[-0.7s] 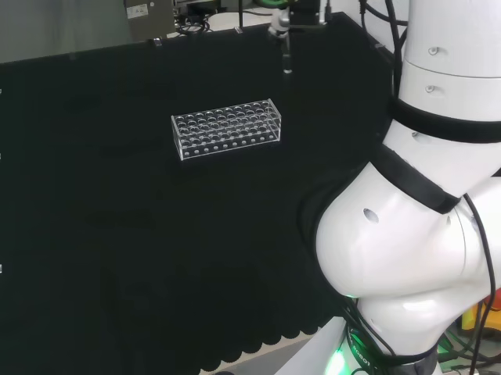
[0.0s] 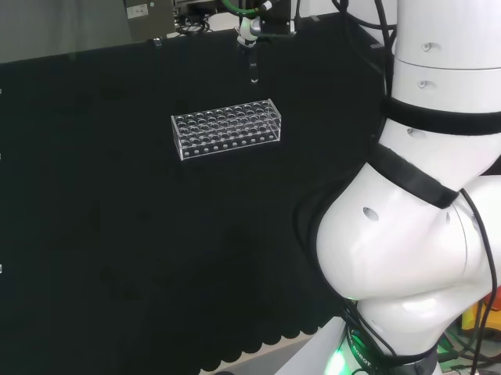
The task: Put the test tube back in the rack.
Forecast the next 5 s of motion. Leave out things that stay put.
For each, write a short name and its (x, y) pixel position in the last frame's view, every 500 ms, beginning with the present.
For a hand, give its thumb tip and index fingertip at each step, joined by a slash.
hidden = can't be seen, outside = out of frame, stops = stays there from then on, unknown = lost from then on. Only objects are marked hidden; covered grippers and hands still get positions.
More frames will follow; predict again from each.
clear test tube: (253, 64) (255, 73) (257, 82) (258, 91) (258, 96) (258, 98) (260, 103) (260, 108) (259, 112) (259, 116) (259, 119)
robot hand: (248, 49)/(256, 47) (250, 59)/(258, 57) (252, 69)/(260, 66) (253, 78)/(262, 75) (252, 81)/(262, 78) (253, 83)/(262, 80) (254, 88)/(264, 86) (255, 93)/(264, 91) (254, 98)/(264, 95) (254, 102)/(264, 99) (253, 106)/(264, 102)

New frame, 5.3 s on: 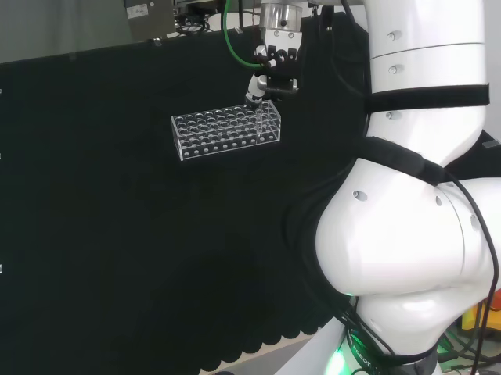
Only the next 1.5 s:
robot hand: (252, 107)/(263, 104) (249, 106)/(265, 102) (241, 100)/(268, 93) (241, 96)/(270, 89)

